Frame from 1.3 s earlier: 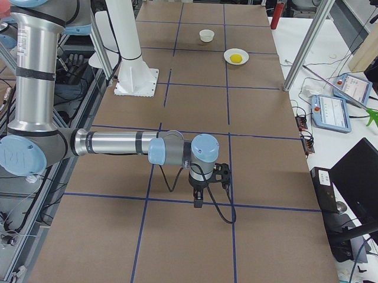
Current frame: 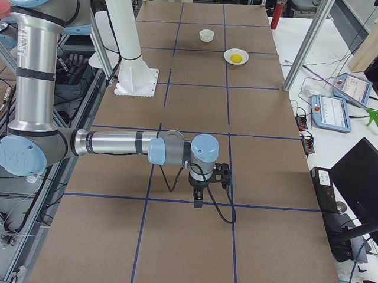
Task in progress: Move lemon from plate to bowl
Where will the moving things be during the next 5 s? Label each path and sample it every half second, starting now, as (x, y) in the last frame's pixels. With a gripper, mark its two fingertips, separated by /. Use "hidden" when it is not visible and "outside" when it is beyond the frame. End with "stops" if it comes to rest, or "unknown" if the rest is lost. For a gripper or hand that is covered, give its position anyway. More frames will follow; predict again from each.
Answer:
yellow lemon: (236, 58) (236, 58) (236, 58) (236, 58) (236, 58) (236, 58) (238, 51) (241, 41) (230, 31) (219, 21) (213, 22)
right gripper: outside (227, 18)/(227, 14) (233, 33)/(233, 29) (239, 49)/(239, 45) (237, 55)/(237, 50) (236, 60)/(236, 55) (237, 55)/(237, 50) (241, 44)/(241, 39) (229, 34)/(230, 30) (217, 25)/(218, 21) (212, 24)/(212, 20)

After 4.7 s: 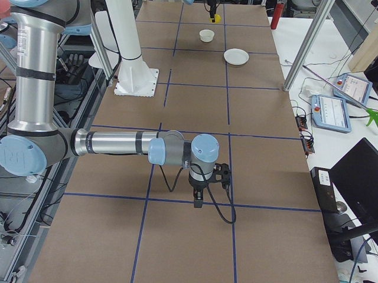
yellow lemon: (215, 18) (212, 23) (209, 29) (206, 34) stops
right gripper: (213, 22)/(214, 18) (211, 25)/(211, 21) (208, 28)/(209, 24) (206, 32)/(206, 27) outside outside outside outside outside outside outside

